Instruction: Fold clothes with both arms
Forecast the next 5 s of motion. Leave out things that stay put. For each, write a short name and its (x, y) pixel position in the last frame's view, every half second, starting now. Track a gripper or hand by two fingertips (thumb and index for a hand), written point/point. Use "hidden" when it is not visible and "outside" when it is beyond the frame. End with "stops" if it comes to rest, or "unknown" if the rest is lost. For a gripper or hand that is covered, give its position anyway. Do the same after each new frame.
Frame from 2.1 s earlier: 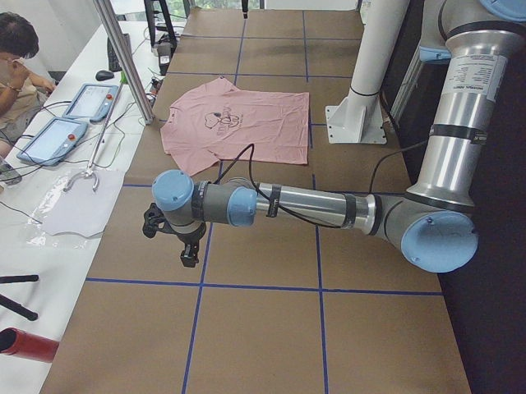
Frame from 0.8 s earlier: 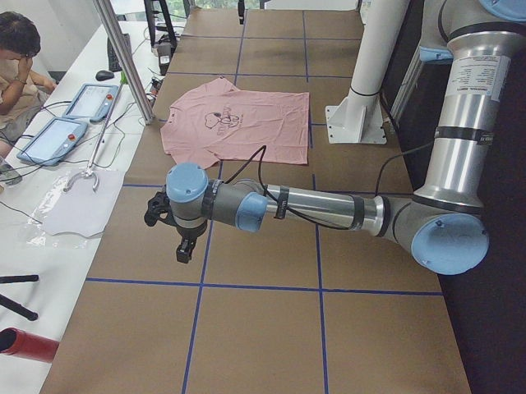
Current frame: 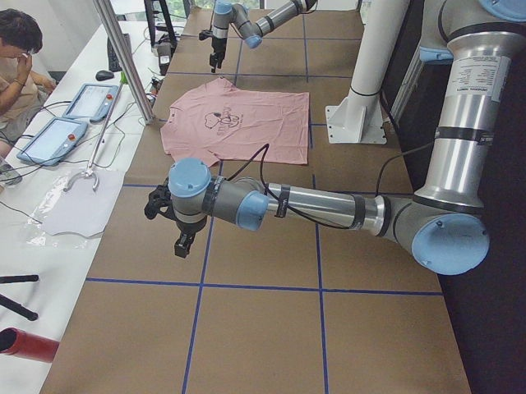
hand on the left: (21, 60)/(24, 53) (35, 72)/(40, 72) (39, 77)/(45, 78) (41, 81)/(48, 82) (43, 82)/(50, 84) (43, 80)/(50, 83) (44, 82)/(50, 84) (44, 87)/(50, 87) stops
robot's left gripper: (186, 251)/(199, 224) (188, 249)/(200, 222) (188, 247)/(200, 219) (188, 246)/(200, 219) (189, 246)/(200, 219) (190, 244)/(202, 216) (190, 238)/(202, 211) (189, 219)/(203, 194) (189, 192)/(197, 171) (183, 183)/(190, 165) (187, 181)/(192, 168)
robot's right gripper: (214, 75)/(219, 71) (215, 80)/(220, 76) (217, 79)/(222, 75) (220, 79)/(223, 76) (220, 79)/(220, 79) (212, 81)/(212, 81) (208, 97)/(208, 97) (206, 104)/(211, 100) (199, 88)/(208, 83) (211, 70)/(218, 67) (212, 69)/(220, 66)

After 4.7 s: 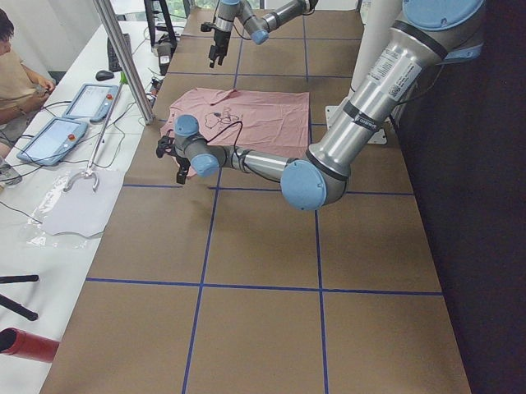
hand on the left: (42, 88)/(48, 89) (41, 88)/(47, 89) (40, 88)/(47, 89) (41, 89)/(48, 89) (42, 89)/(48, 89) (43, 90)/(49, 90) (39, 93)/(45, 93) (47, 83)/(53, 85) (36, 66)/(42, 65) (12, 42)/(16, 36) (6, 33)/(9, 26)
robot's left gripper: (183, 182)/(190, 166) (188, 181)/(192, 170) (188, 177)/(189, 175) (190, 155)/(191, 155) (197, 141)/(197, 141) (194, 139)/(194, 139) (193, 135)/(195, 127) (203, 135)/(207, 119) (219, 145)/(223, 128) (221, 149)/(226, 132) (222, 151)/(226, 134)
robot's right gripper: (212, 69)/(220, 66) (212, 69)/(220, 66) (212, 69)/(219, 66) (213, 70)/(220, 67) (213, 70)/(220, 67) (213, 71)/(220, 67) (213, 71)/(220, 68) (221, 81)/(229, 79) (264, 93)/(272, 89) (294, 94)/(302, 90) (300, 96)/(307, 91)

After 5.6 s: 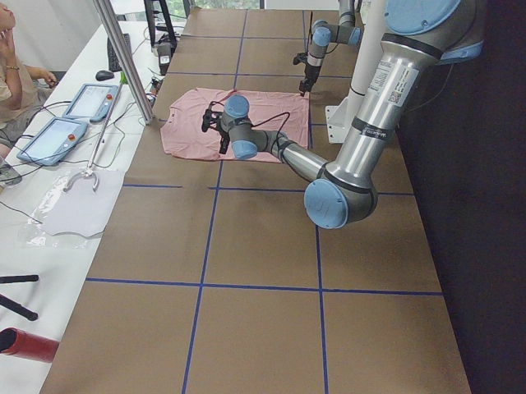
pink T-shirt: (235, 126) (235, 126) (235, 126) (235, 126) (236, 126) (236, 126) (238, 125) (242, 124) (247, 122) (240, 123) (229, 125)
robot's left gripper: (222, 151)/(226, 133) (222, 150)/(226, 133) (223, 148)/(226, 130) (254, 149)/(252, 131) (297, 155)/(292, 140) (307, 166)/(301, 153) (307, 164)/(304, 157) (307, 152)/(307, 151) (324, 135)/(324, 135) (297, 122)/(297, 122) (245, 134)/(245, 134)
robot's right gripper: (302, 97)/(308, 92) (305, 97)/(309, 94) (308, 95)/(308, 95) (308, 91)/(308, 91) (307, 91)/(307, 91) (306, 90)/(306, 90) (306, 90)/(306, 90) (306, 89)/(306, 89) (311, 76)/(312, 76) (288, 76)/(288, 76) (245, 80)/(245, 80)

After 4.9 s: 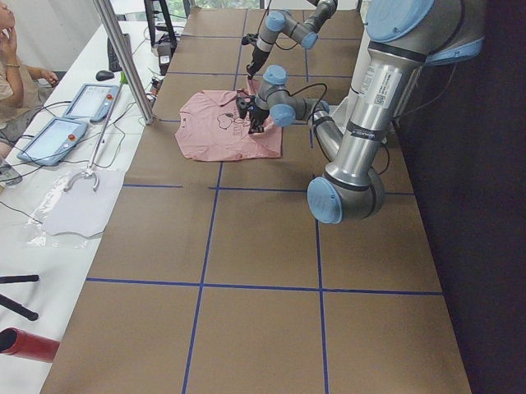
robot's left gripper: (251, 132)/(251, 132) (219, 146)/(218, 145) (205, 149)/(205, 148) (200, 153)/(200, 153) (200, 152)/(200, 150) (202, 148)/(202, 139) (206, 141)/(206, 133) (206, 138)/(206, 131) (206, 137)/(206, 130) stops
robot's right gripper: (250, 80)/(250, 80) (220, 79)/(220, 79) (209, 84)/(209, 84) (207, 89)/(207, 88) (206, 90)/(207, 89) (210, 87)/(218, 83) (241, 85)/(251, 80) (250, 91)/(258, 86) (251, 92)/(258, 88) (256, 91)/(256, 91) (274, 85)/(274, 85)

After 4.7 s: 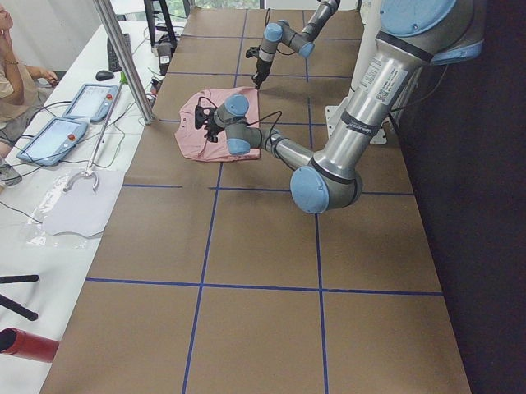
pink T-shirt: (220, 125) (244, 115) (257, 111) (265, 109) (271, 108) (271, 108) (271, 108) (271, 108) (271, 108) (265, 113) (257, 119)
robot's left gripper: (206, 137)/(206, 129) (208, 134)/(208, 126) (217, 133)/(216, 125) (233, 130)/(231, 122) (259, 131)/(256, 120) (273, 139)/(268, 129) (277, 146)/(273, 136) (277, 149)/(273, 140) (276, 149)/(273, 144) (274, 145)/(273, 144) (248, 148)/(248, 148)
robot's right gripper: (258, 90)/(258, 90) (285, 83)/(285, 83) (322, 79)/(322, 79) (320, 77)/(325, 72) (278, 60)/(288, 58) (255, 56)/(264, 53) stops

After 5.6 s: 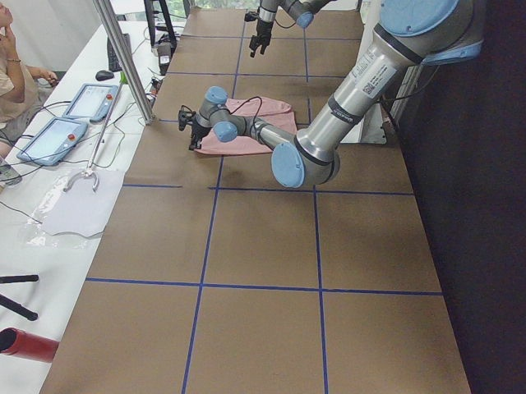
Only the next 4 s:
pink T-shirt: (247, 127) (242, 129) (237, 132) (236, 132) (236, 132) (236, 132) (236, 132) (238, 132) (240, 131)
robot's left gripper: (193, 149)/(193, 149) (182, 155)/(182, 151) (198, 151)/(198, 140) (200, 153)/(200, 142) (201, 153)/(200, 142) (201, 154)/(201, 142) (201, 154)/(201, 143) (209, 145)/(207, 135) (250, 138)/(246, 128)
robot's right gripper: (252, 59)/(261, 56) (258, 69)/(266, 66) (280, 95)/(289, 92) (284, 112)/(293, 108) (281, 114)/(289, 111) (282, 116)/(287, 114) (284, 116)/(284, 116) (285, 114)/(285, 114) (289, 110)/(289, 110)

